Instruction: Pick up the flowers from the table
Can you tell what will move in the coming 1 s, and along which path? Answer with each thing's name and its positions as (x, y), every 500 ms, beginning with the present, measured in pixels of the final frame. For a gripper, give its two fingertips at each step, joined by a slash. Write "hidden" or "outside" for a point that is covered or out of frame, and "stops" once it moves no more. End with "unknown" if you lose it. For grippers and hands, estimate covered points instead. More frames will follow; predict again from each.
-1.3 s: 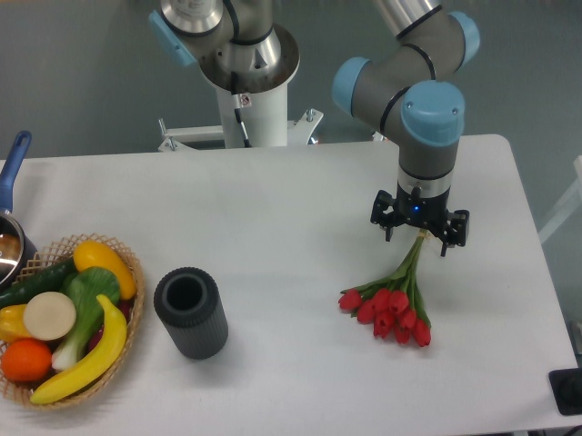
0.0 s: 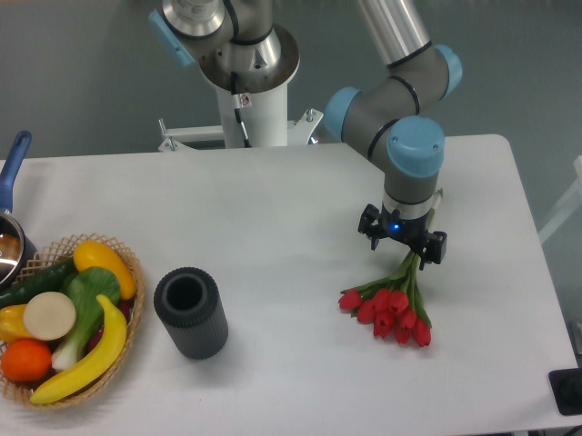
robot gripper: (373, 250)/(422, 269) (371, 253)/(417, 274) (385, 261)/(409, 272)

